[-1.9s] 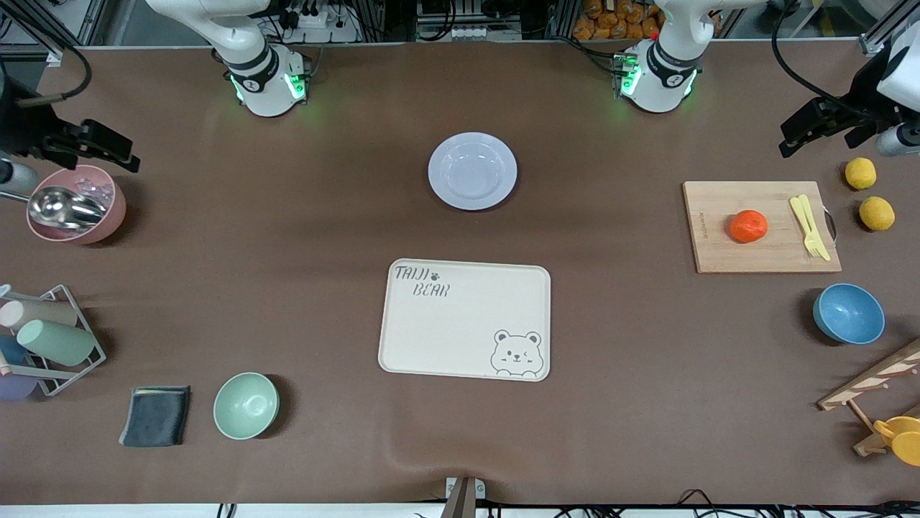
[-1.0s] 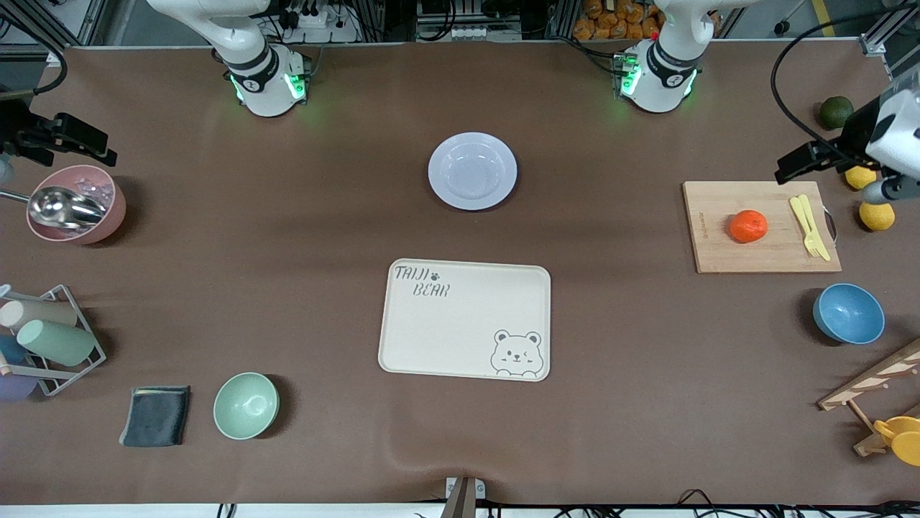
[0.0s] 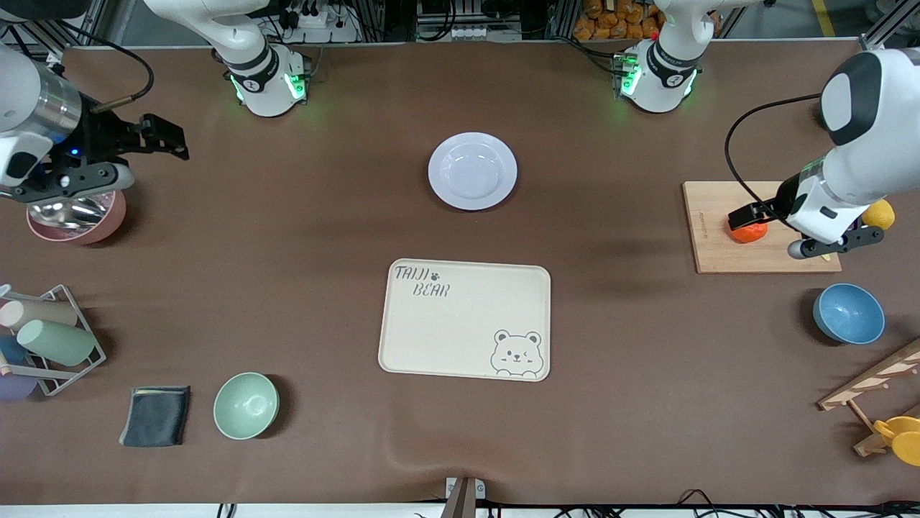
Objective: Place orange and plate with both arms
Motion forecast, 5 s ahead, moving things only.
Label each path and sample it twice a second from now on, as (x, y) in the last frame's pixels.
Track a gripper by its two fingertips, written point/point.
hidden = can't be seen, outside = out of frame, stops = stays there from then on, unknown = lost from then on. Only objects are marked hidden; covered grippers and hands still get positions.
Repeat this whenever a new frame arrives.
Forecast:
orange: (747, 226) (747, 226) (747, 226) (747, 226) (747, 226) (747, 226) (747, 226) (747, 226) (744, 231) (719, 243) (685, 242)
robot's left gripper: (734, 226)/(778, 216) (734, 232)/(777, 221) (714, 234)/(754, 224) (727, 229)/(767, 219) (735, 227)/(773, 217) (740, 225)/(775, 216) (735, 228)/(770, 220) (736, 230)/(762, 223) (733, 233)/(760, 228) (707, 248)/(733, 240) (676, 252)/(701, 240)
robot's right gripper: (132, 167)/(186, 154) (159, 157)/(208, 134) (156, 152)/(201, 127) (167, 190)/(210, 167) (188, 221)/(229, 200) (233, 249)/(273, 227) (236, 256)/(276, 233) (242, 253)/(281, 229) (247, 250)/(286, 225) (243, 260)/(284, 236) (247, 267)/(287, 243)

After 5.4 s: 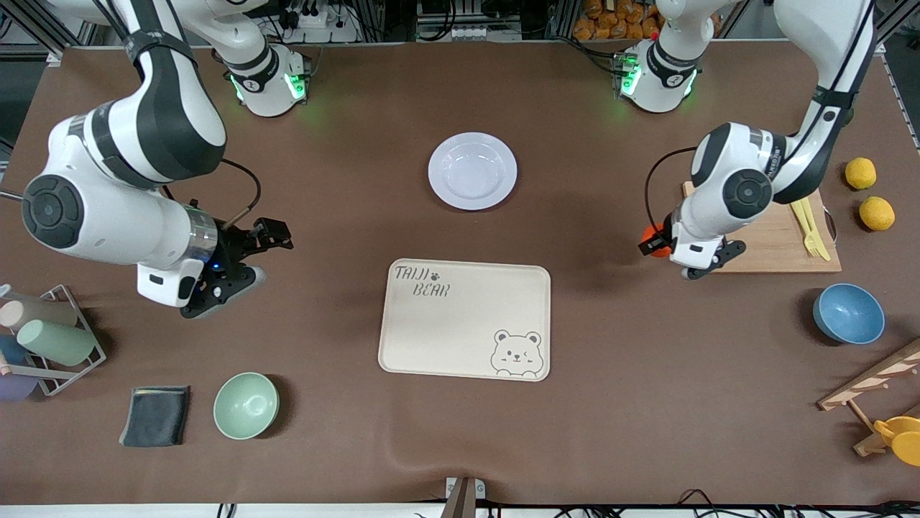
orange: (660, 242) (642, 236) (625, 231) (609, 227) (587, 222) (569, 217) hidden hidden hidden hidden hidden
robot's left gripper: (648, 248)/(673, 233) (624, 242)/(648, 226) (611, 237)/(634, 221) (602, 233)/(624, 216) (577, 231)/(600, 214) (541, 215)/(563, 199) (513, 195)/(535, 178) (485, 169)/(506, 152) (467, 164)/(487, 147) (461, 164)/(480, 147) (457, 189)/(483, 163)
robot's right gripper: (248, 269)/(288, 244) (277, 261)/(314, 237) (331, 242)/(363, 221) (346, 236)/(380, 218) (340, 239)/(374, 221) (316, 250)/(349, 234) (309, 256)/(340, 238) (303, 251)/(334, 235) (296, 252)/(325, 235) (295, 252)/(324, 235) (304, 249)/(332, 231)

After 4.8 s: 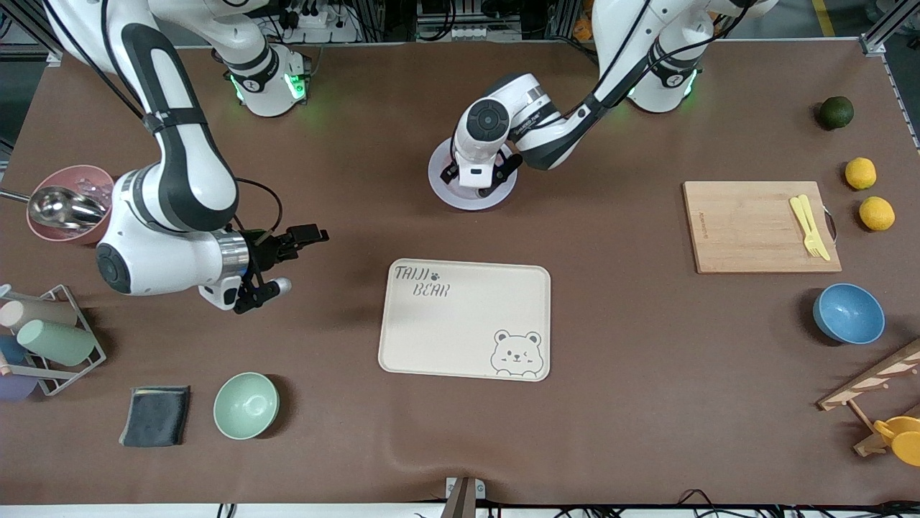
robot's left gripper: (453, 174)/(478, 150) (498, 224)/(527, 193) (643, 275)/(681, 244) (767, 261)/(820, 241) (797, 219)/(853, 202) (790, 217)/(845, 200) (790, 215)/(845, 198) (795, 200)/(852, 183) (773, 197)/(830, 183) (765, 197)/(822, 183) (760, 204)/(816, 191)
robot's right gripper: (297, 252)/(326, 236) (335, 232)/(362, 211) (384, 200)/(410, 179) (418, 168)/(444, 152) (422, 169)/(444, 153) (421, 173)/(440, 160) (422, 172)/(438, 161) (427, 171)/(443, 161) (440, 164)/(455, 152) (438, 166)/(452, 155) (447, 162)/(449, 160)

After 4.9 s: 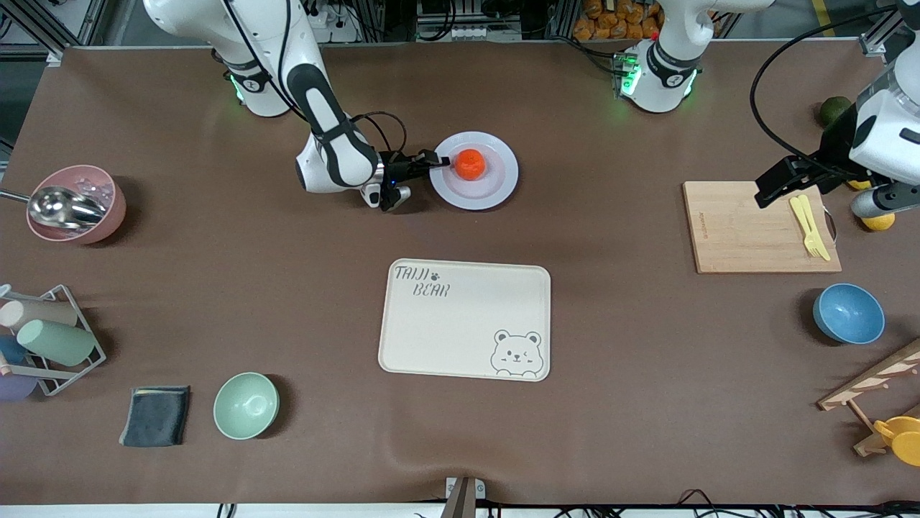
orange: (470, 164) (473, 164) (483, 175) (491, 208) (490, 252) (484, 281) (481, 290) (476, 295) (477, 301) stops
white plate: (474, 170) (477, 170) (486, 181) (493, 216) (492, 260) (484, 288) (481, 297) (477, 303) stops
robot's left gripper: (761, 203)/(817, 189) (759, 201)/(815, 188) (761, 196)/(817, 182) (752, 188)/(809, 176) (743, 187)/(801, 175) (744, 189)/(801, 177) (735, 182)/(794, 172) (757, 182)/(816, 170) (773, 185)/(831, 170) (778, 185)/(837, 174) (801, 189)/(862, 181)
robot's right gripper: (446, 163)/(450, 159) (448, 162)/(449, 161) (461, 164)/(462, 163) (470, 193)/(471, 192) (469, 239)/(471, 239) (457, 270)/(459, 270) (451, 281)/(452, 281) (450, 284)/(452, 284) (450, 289)/(454, 288) (434, 297)/(449, 294) (398, 308)/(413, 302)

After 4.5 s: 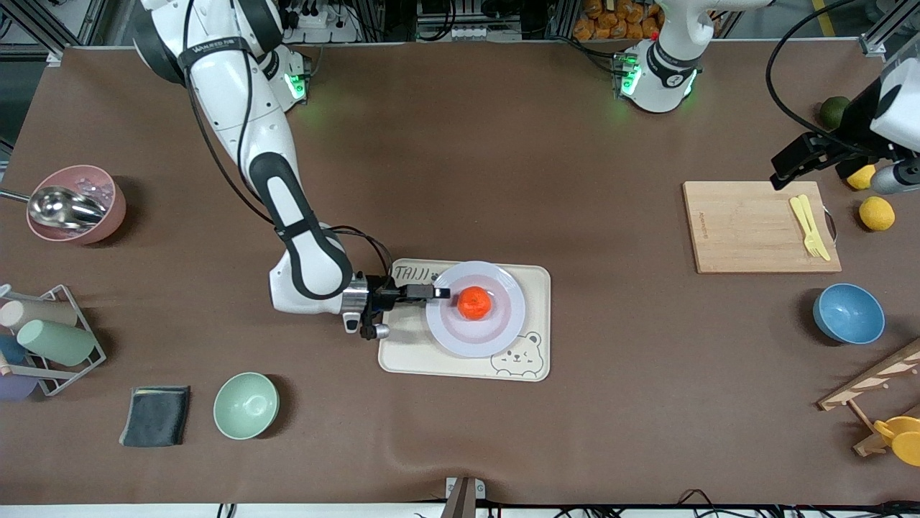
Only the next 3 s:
robot's left gripper: (777, 185)/(836, 174) (801, 189)/(862, 180) (792, 190)/(854, 185) (786, 187)/(847, 182) stops
robot's right gripper: (436, 297)/(450, 294) (399, 308)/(414, 303) (370, 302)/(390, 293) (274, 277)/(303, 261) (100, 237)/(150, 220) (15, 188)/(74, 188) (45, 171)/(104, 177)

